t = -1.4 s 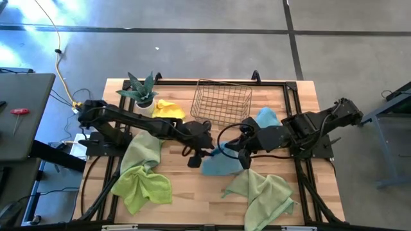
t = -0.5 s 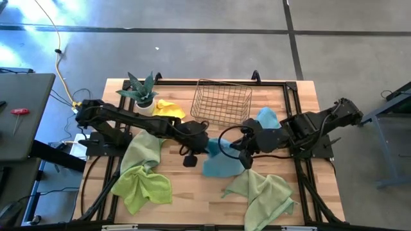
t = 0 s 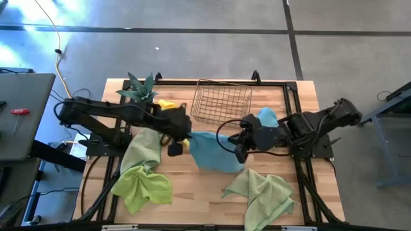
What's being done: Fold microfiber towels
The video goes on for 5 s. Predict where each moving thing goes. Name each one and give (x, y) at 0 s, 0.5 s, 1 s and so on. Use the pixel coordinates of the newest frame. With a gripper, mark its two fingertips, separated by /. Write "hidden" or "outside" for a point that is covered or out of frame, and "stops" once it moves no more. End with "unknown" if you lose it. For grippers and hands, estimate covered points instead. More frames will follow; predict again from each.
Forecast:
light blue microfiber towel: (216, 151) (213, 146) (209, 142) (206, 137) (204, 135) (201, 133) (202, 138) (202, 122) (202, 123) (203, 142) (204, 150)
robot's left gripper: (192, 137)/(192, 137) (185, 129)/(185, 129) (183, 129)/(183, 129) (184, 129)/(184, 129) (180, 109)/(180, 109) (176, 125)/(176, 125) (176, 137)/(176, 137) (178, 107)/(178, 107) (178, 120)/(178, 120) (178, 163)/(178, 163) (181, 176)/(181, 176)
robot's right gripper: (227, 138)/(227, 138) (223, 128)/(223, 128) (222, 129)/(222, 129) (223, 125)/(223, 125) (223, 101)/(223, 101) (222, 123)/(222, 123) (219, 136)/(219, 136) (218, 104)/(218, 104) (220, 117)/(220, 117) (218, 158)/(218, 158) (221, 176)/(221, 176)

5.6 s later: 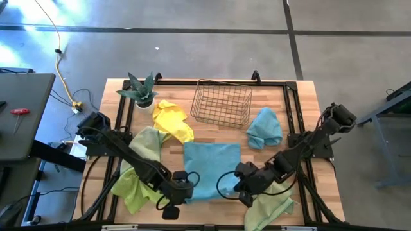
light blue microfiber towel: (211, 170) (211, 168) (211, 166) (212, 164) stops
robot's left gripper: (185, 203)/(185, 203) (190, 183)/(190, 183) (185, 166)/(185, 166) (189, 154)/(189, 154) (192, 149)/(192, 149) (190, 150)/(190, 150) (189, 144)/(188, 148) (183, 137)/(182, 142) (185, 159)/(184, 164) (204, 167)/(203, 172) (188, 170)/(186, 175)
robot's right gripper: (234, 189)/(234, 189) (238, 177)/(238, 177) (234, 161)/(234, 161) (232, 155)/(233, 155) (238, 152)/(238, 152) (235, 149)/(236, 149) (233, 152)/(238, 147) (222, 158)/(226, 154) (222, 158)/(226, 154) (229, 157)/(233, 154) (230, 157)/(234, 154)

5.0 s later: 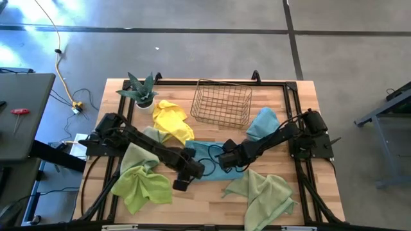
robot's left gripper: (188, 170)/(186, 175) (183, 168)/(182, 173) (200, 157)/(199, 162) (180, 144)/(178, 149) (193, 148)/(193, 153) (198, 153)/(198, 159) stops
robot's right gripper: (230, 157)/(234, 154) (230, 158)/(234, 154) (230, 159)/(234, 155) (231, 159)/(235, 155) (240, 151)/(245, 148) (235, 155)/(237, 149) (233, 155)/(235, 150) (234, 150)/(236, 146) (234, 149)/(234, 149) (233, 152)/(234, 149) (234, 154)/(234, 148)

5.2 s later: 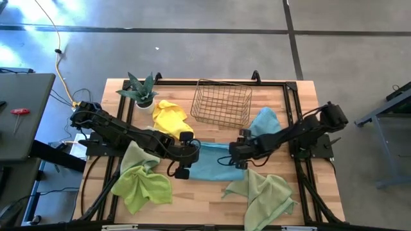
robot's left gripper: (197, 155)/(197, 161) (197, 154)/(197, 160) (197, 154)/(197, 160) (197, 154)/(197, 160) (198, 155)/(197, 160) (199, 161)/(198, 167) (200, 162)/(199, 168) (199, 163)/(198, 168) (199, 161)/(198, 166) (196, 163)/(195, 168) (197, 163)/(196, 169)
robot's right gripper: (234, 151)/(234, 145) (234, 148)/(235, 142) (235, 151)/(235, 151) (238, 151)/(238, 151) (239, 147)/(239, 147) (239, 152)/(244, 148) (240, 175)/(246, 174) (236, 178)/(242, 178) (239, 175)/(245, 175) (236, 176)/(242, 176) (236, 180)/(238, 180)

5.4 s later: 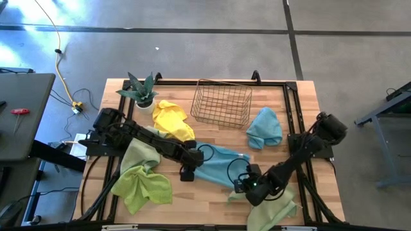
robot's left gripper: (196, 161)/(195, 166) (196, 161)/(196, 167) (202, 170)/(201, 175) (206, 182)/(205, 188) (198, 192)/(198, 198) (195, 191)/(196, 197) (194, 191)/(195, 196) (207, 180)/(208, 186) (224, 181)/(223, 192) (237, 187)/(235, 198) (240, 185)/(238, 195)
robot's right gripper: (242, 187)/(242, 187) (241, 191)/(242, 191) (243, 189)/(248, 187) (234, 171)/(238, 166) (217, 161)/(220, 156) (211, 161)/(214, 156) (206, 151)/(210, 147) (227, 155)/(230, 150) (240, 165)/(243, 160) stops

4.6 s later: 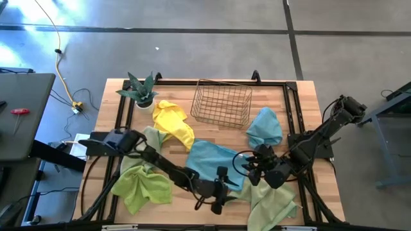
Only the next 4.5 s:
light blue microfiber towel: (216, 164) (216, 164) (216, 164) (217, 165) (217, 166) (218, 167) (215, 166) (211, 165) (202, 163) (195, 161)
robot's left gripper: (239, 187)/(237, 198) (240, 184)/(239, 193) (234, 184)/(232, 193) (236, 183)/(235, 191) (236, 181)/(236, 189) (235, 191)/(235, 191) (233, 187)/(233, 187) (220, 179)/(220, 179) (201, 170)/(201, 170) (185, 158)/(185, 158)
robot's right gripper: (242, 165)/(245, 160) (242, 165)/(246, 159) (242, 164)/(246, 159) (242, 163)/(246, 158) (242, 163)/(245, 158) (242, 163)/(245, 158) (244, 162)/(248, 157) (247, 164)/(250, 158) (238, 168)/(242, 162) (224, 165)/(227, 159)

